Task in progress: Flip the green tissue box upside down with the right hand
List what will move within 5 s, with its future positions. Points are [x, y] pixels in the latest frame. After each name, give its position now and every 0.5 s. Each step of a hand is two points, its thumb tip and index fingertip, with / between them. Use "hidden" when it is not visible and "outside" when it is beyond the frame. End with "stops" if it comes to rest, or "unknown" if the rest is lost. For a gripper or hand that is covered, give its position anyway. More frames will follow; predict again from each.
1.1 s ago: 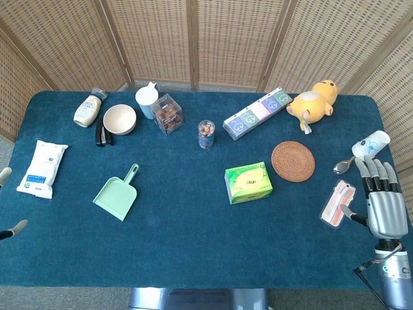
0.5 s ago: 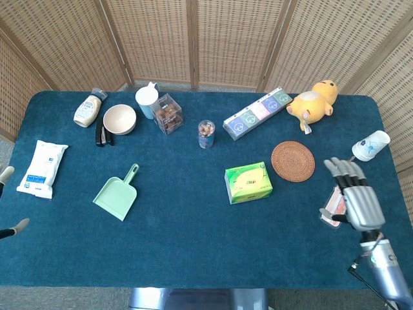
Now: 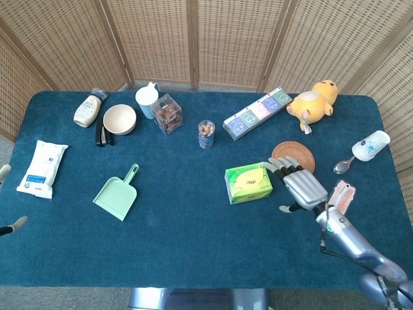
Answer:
green tissue box: [248, 183] [248, 183] [249, 189] [252, 203] [258, 217] [261, 217] [261, 212] [260, 203] stops
right robot hand: [280, 208]/[263, 163] [264, 202]/[247, 164] [259, 204]/[243, 172] [262, 213]/[247, 186] [265, 224]/[253, 199] [267, 222]/[255, 193] [269, 217]/[256, 177] [266, 202]/[258, 161] [266, 204]/[254, 161] [271, 217]/[255, 175] [265, 215]/[252, 185]

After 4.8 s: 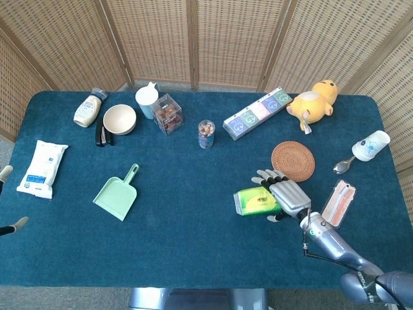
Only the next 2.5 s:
green tissue box: [259, 201] [257, 207] [259, 224] [256, 210] stops
right robot hand: [268, 218]/[252, 180] [262, 217]/[252, 194] [264, 229]/[252, 203] [262, 210]/[248, 169] [279, 195]/[272, 148] [313, 207]/[317, 160]

